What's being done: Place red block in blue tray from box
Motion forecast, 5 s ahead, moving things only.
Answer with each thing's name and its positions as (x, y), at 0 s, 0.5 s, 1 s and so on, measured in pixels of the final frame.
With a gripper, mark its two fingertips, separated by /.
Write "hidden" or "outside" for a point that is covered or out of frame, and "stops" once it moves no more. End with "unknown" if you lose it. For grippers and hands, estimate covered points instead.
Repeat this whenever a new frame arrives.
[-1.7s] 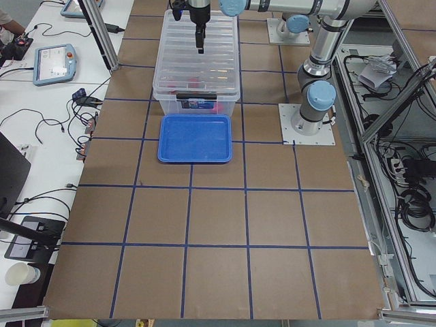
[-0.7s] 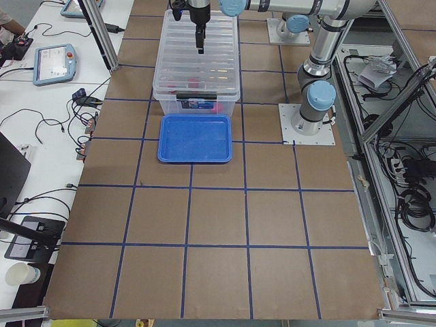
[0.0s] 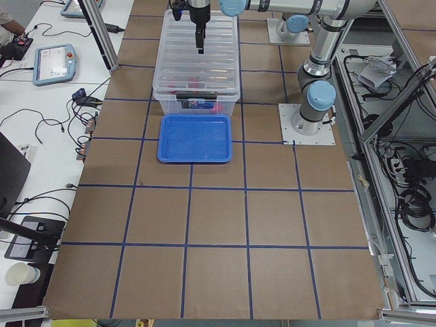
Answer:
clear plastic box lid: (198, 51) (198, 51) (198, 51) (198, 45) (199, 39) (199, 33) (199, 28) (199, 25) (200, 22) stops
robot's right gripper: outside (200, 9)/(203, 1) (199, 14)/(202, 6) (199, 14)/(201, 5) (199, 9)/(201, 0) (200, 3)/outside outside outside outside outside outside

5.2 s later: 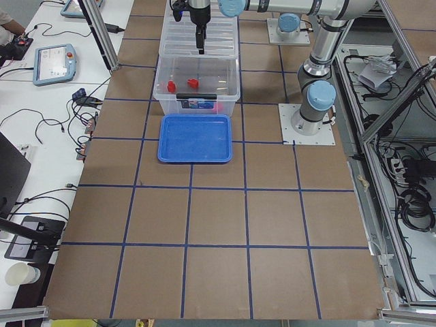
red block: hidden hidden hidden hidden hidden hidden hidden (192, 91) (191, 94) (190, 97) (192, 111)
robot's left gripper: (202, 54)/(204, 40) (199, 66)/(201, 53) (198, 85)/(200, 72) (196, 92)/(199, 79) (196, 100)/(199, 87) (197, 104)/(200, 92) (196, 102)/(197, 97) (190, 95)/(192, 90) (188, 79)/(190, 74) (186, 88)/(187, 82) (192, 124)/(193, 118)

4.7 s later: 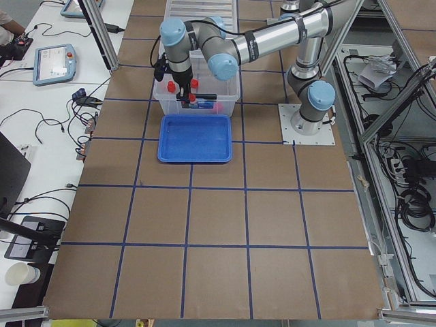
clear plastic box lid: (200, 18) (200, 18) (200, 18) (200, 18) (200, 18) (200, 18) (200, 18) (199, 20) (199, 25) (199, 30) (199, 37)
red block: (189, 98) (194, 119) (198, 138) stops
robot's left gripper: (188, 103)/(189, 96) (192, 134)/(193, 128) (197, 141)/(197, 135) (197, 133)/(199, 119) (200, 96)/(203, 81) (203, 58)/(206, 44) stops
robot's right gripper: outside outside outside outside outside outside outside outside outside outside (202, 3)/outside

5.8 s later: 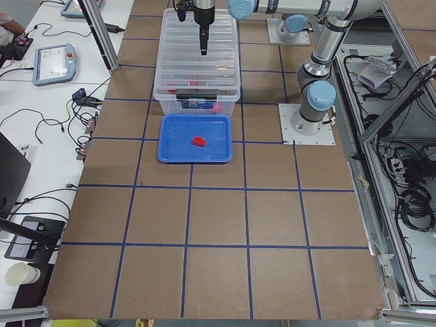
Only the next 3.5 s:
robot's right gripper: (201, 11)/(204, 2) (201, 12)/(204, 3) (200, 11)/(203, 2) outside outside outside outside outside

